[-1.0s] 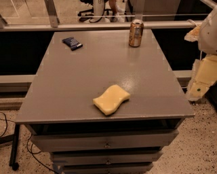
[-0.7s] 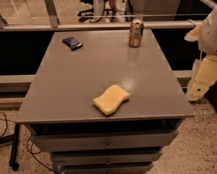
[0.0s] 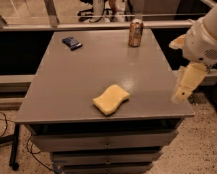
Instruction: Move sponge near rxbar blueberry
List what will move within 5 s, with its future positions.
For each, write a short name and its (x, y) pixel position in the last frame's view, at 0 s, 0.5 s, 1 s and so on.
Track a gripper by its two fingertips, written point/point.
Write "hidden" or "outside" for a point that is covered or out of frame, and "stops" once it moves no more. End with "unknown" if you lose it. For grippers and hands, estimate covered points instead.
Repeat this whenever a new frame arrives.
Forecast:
yellow sponge: (112, 100) (112, 100) (112, 100) (112, 100) (110, 97) (109, 93) (112, 85) (115, 82) (112, 74) (105, 56) (99, 39)
robot gripper: (176, 101)/(170, 45) (153, 104)/(146, 56) (137, 107)/(130, 64) (130, 108)/(123, 70) (124, 98)/(120, 78) (122, 87)/(121, 81) (127, 80)/(126, 76) (130, 77)/(129, 73) (128, 70)/(127, 67) (119, 53)/(119, 50) (112, 39)/(111, 36)

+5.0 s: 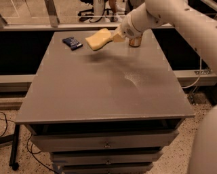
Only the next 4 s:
yellow sponge: (99, 39) (97, 39) (96, 38) (93, 38) (88, 39) stops
robot gripper: (112, 39)/(111, 36) (109, 39)/(109, 36) (107, 38)/(107, 35) (104, 39)/(104, 36) (100, 40)/(100, 36) (91, 47)/(99, 32) (93, 52)/(105, 30) (98, 58)/(112, 32) (101, 71)/(117, 39)

